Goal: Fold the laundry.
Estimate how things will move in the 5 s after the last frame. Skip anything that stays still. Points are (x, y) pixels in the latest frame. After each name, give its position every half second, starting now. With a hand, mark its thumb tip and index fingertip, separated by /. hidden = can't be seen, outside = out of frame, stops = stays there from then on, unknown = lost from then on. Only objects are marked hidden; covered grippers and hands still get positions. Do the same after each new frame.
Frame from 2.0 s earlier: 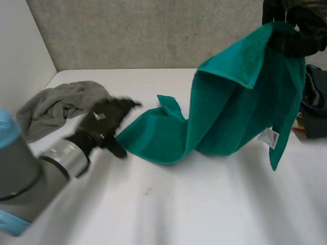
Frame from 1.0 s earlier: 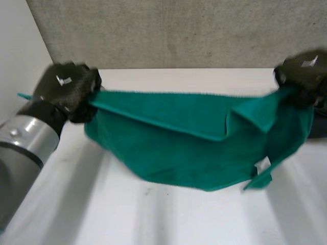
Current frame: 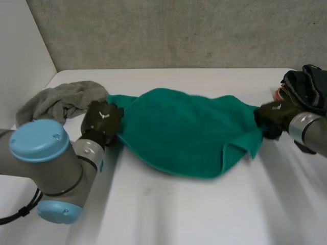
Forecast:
green towel: (186, 130) (188, 138) (191, 118) (195, 99) (192, 98) (180, 126) (183, 135) (192, 176) (202, 154) (202, 152) (202, 149)
left robot hand: (115, 138)/(122, 121) (116, 141)/(123, 123) (109, 106)/(115, 88) (103, 71)/(108, 54) (100, 77)/(106, 60) (105, 146)/(111, 129) (83, 165)/(90, 151) (79, 198)/(88, 183) (105, 133)/(111, 119) (106, 142)/(114, 116) (107, 151)/(118, 112)
right robot hand: (266, 134)/(257, 121) (263, 181)/(246, 143) (276, 129)/(262, 99) (289, 77)/(279, 56) (288, 75)/(279, 57) (266, 146)/(255, 127) (282, 164)/(269, 147) (307, 193)/(285, 178) (287, 144)/(276, 130) (300, 152)/(289, 135) (313, 160)/(303, 139)

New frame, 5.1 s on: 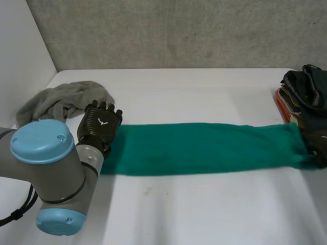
green towel: (202, 149) (190, 153) (182, 156) (184, 158) (186, 160) (172, 162) (163, 164) (162, 164) (160, 164) (159, 158) (261, 70)
left robot hand: (107, 153)/(119, 112) (102, 150)/(114, 103) (100, 150)/(113, 99) (114, 160)/(125, 114) (128, 170)/(138, 129) (114, 158)/(122, 108) (115, 150)/(127, 96) (132, 147)/(149, 94) (147, 146)/(168, 94) (152, 151)/(174, 99) (158, 143)/(182, 87)
right robot hand: (315, 162)/(306, 140) (228, 176)/(203, 148) (165, 186)/(130, 153) (202, 177)/(177, 150) (239, 168)/(224, 146) (183, 174)/(159, 145) (158, 183)/(128, 147) (168, 191)/(140, 149) (175, 194)/(149, 151) (168, 181)/(152, 148) outside

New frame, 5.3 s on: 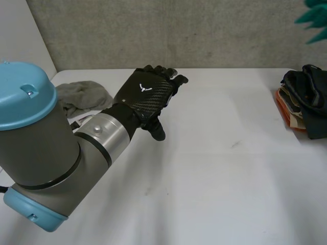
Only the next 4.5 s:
green towel: (322, 18) (321, 74) stops
gray towel: (61, 106) (61, 106) (61, 106) (61, 106) (62, 106) (85, 105) (173, 114) (181, 137) (188, 151) (186, 133)
left robot hand: (161, 138)/(186, 80) (168, 150)/(195, 92) (179, 152)/(214, 89) (137, 129)/(161, 73) (67, 114)/(70, 82) (84, 106)/(88, 89) (148, 99)/(154, 76) (144, 142)/(151, 110) (140, 164)/(147, 130) (139, 120)/(143, 101)
right robot hand: outside outside outside outside (248, 176)/(221, 130) (252, 176)/(227, 129) (257, 169)/(236, 122) (229, 175)/(215, 131) (218, 166)/(208, 128) (259, 106)/(249, 88)

